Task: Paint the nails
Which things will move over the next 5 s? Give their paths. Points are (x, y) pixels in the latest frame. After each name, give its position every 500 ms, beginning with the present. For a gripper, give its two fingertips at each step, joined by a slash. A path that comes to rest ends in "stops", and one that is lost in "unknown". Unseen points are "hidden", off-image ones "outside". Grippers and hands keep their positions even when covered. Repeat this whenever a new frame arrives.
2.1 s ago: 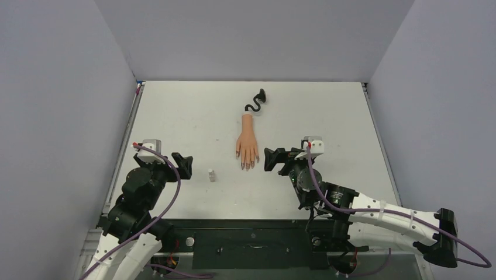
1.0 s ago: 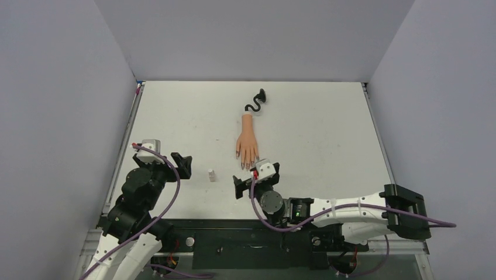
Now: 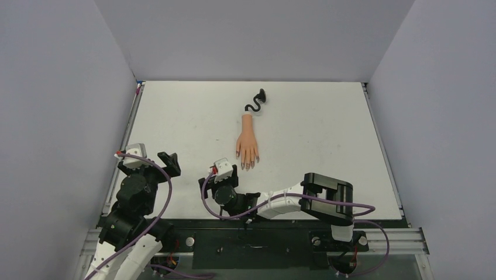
robot's right gripper: (201, 181)/(221, 172) (204, 181)/(220, 176) (207, 178)/(219, 175) (210, 177)/(215, 176) (220, 189)/(224, 186) (217, 199)/(223, 190) (221, 203)/(228, 193) (220, 198)/(226, 191) stops

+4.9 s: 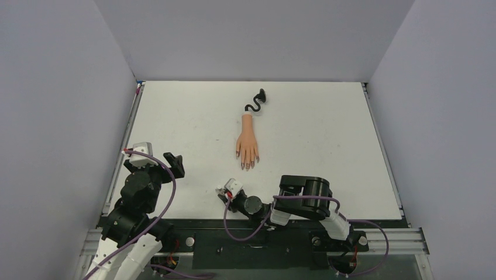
clear nail polish bottle with white cap: (221, 193) (229, 194) (242, 191) (259, 190) (259, 202) (260, 201) (261, 202) (262, 201) (261, 193) (260, 187) (259, 189)
robot's left gripper: (154, 160)/(180, 156) (162, 159)/(188, 159) (191, 161)/(211, 173) (224, 169)/(226, 192) (251, 186)/(246, 207) (257, 193)/(254, 209) (260, 199)/(259, 209) (261, 203)/(260, 208) (259, 195)/(259, 201) (260, 187)/(260, 193) (260, 191)/(259, 197)
robot's right gripper: (219, 194)/(222, 190) (228, 197)/(231, 193) (239, 196)/(242, 191) (256, 197)/(259, 191) (259, 210)/(260, 203) (259, 209)/(260, 202) (260, 210)/(261, 203) (261, 210)/(262, 203) (261, 210)/(266, 190) (267, 204)/(270, 185) (261, 201)/(264, 188)

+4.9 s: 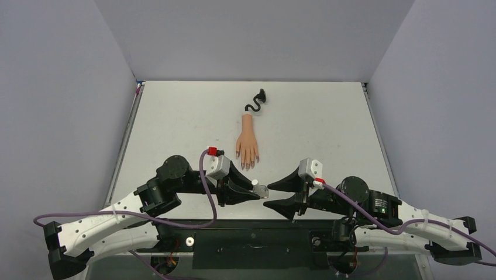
robot's left gripper: (260, 189)/(260, 195) (259, 193)/(258, 199) (257, 194)/(257, 200) (257, 192)/(257, 202) (254, 185)/(253, 205) (254, 189)/(254, 200) (254, 194)/(254, 199) (253, 194)/(253, 200) (254, 193)/(253, 200) (255, 193)/(254, 199) (252, 183)/(251, 211)
robot's right gripper: (263, 202)/(266, 187) (259, 198)/(260, 190) (257, 199)/(258, 192) (256, 200)/(258, 193) (257, 199)/(259, 192) (257, 200)/(258, 193) (255, 201)/(256, 194) (255, 204)/(257, 191) (254, 203)/(255, 193) (253, 203)/(254, 195) (257, 201)/(258, 194)

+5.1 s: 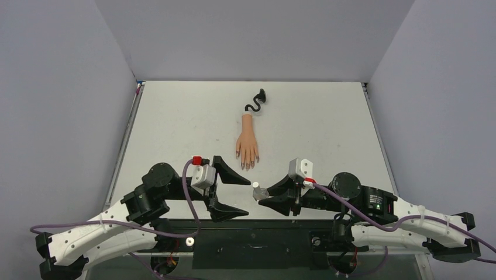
clear nail polish bottle with white cap: (260, 192) (260, 193) (260, 194) (258, 195) (259, 183) (260, 165) (259, 167) (257, 179) (255, 191) (256, 188) (260, 172)
robot's left gripper: (250, 183)/(249, 212) (253, 180)/(252, 205) (259, 181)/(258, 198) (261, 185)/(260, 194) (263, 179)/(263, 183) (260, 154)/(262, 156) (252, 148)/(263, 159) (239, 151)/(248, 173) (252, 178)/(250, 201) (257, 190)/(256, 194) (262, 165)/(263, 169)
robot's right gripper: (259, 200)/(260, 193) (260, 201)/(261, 194) (259, 203)/(260, 196) (258, 204)/(259, 197) (259, 193)/(261, 186) (258, 169)/(262, 165) (257, 170)/(262, 165) (259, 176)/(263, 170) (254, 203)/(255, 196) (254, 205)/(255, 197) (259, 181)/(262, 175)

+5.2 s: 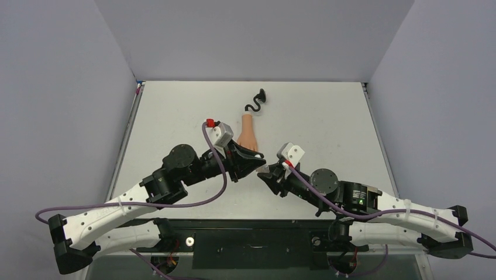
clear nail polish bottle with white cap: (261, 166) (262, 161) (262, 161) (260, 165) (259, 173) (257, 179) (255, 183) (253, 186) (256, 179) (259, 167) (262, 161)
robot's left gripper: (263, 157)/(265, 160) (261, 149)/(263, 152) (262, 152)/(270, 166) (251, 150)/(261, 174) (243, 150)/(248, 171) (249, 165)/(246, 186) (253, 169)/(251, 184) (254, 178)/(253, 183) (257, 171)/(257, 176) (259, 155)/(260, 159) (255, 150)/(264, 169)
robot's right gripper: (259, 173)/(263, 168) (260, 167)/(265, 162) (260, 169)/(265, 163) (258, 171)/(263, 165) (259, 178)/(262, 171) (256, 190)/(258, 183) (253, 192)/(255, 185) (251, 194)/(253, 187) (253, 187)/(255, 180) (256, 171)/(260, 166) (259, 167)/(263, 162)

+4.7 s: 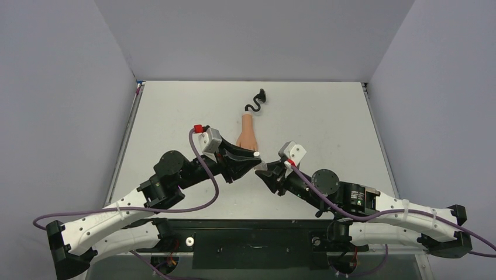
clear nail polish bottle with white cap: (260, 163) (263, 159) (260, 171) (256, 184) (254, 189) (253, 189) (253, 187) (256, 175) (261, 160) (263, 163) (264, 173)
robot's left gripper: (258, 153)/(261, 159) (252, 148)/(263, 171) (248, 159)/(253, 189) (251, 169)/(248, 194) (257, 175)/(253, 192) (256, 177)/(253, 189) (256, 181)/(255, 187) (260, 161)/(260, 166) (263, 150)/(265, 154) (257, 147)/(267, 167) (246, 166)/(247, 193)
robot's right gripper: (257, 170)/(261, 165) (260, 167)/(264, 162) (261, 176)/(264, 170) (257, 194)/(259, 186) (253, 198)/(254, 190) (252, 197)/(253, 190) (251, 196)/(253, 189) (254, 175)/(257, 170) (258, 164)/(263, 159) (257, 170)/(262, 164) (259, 185)/(261, 178)

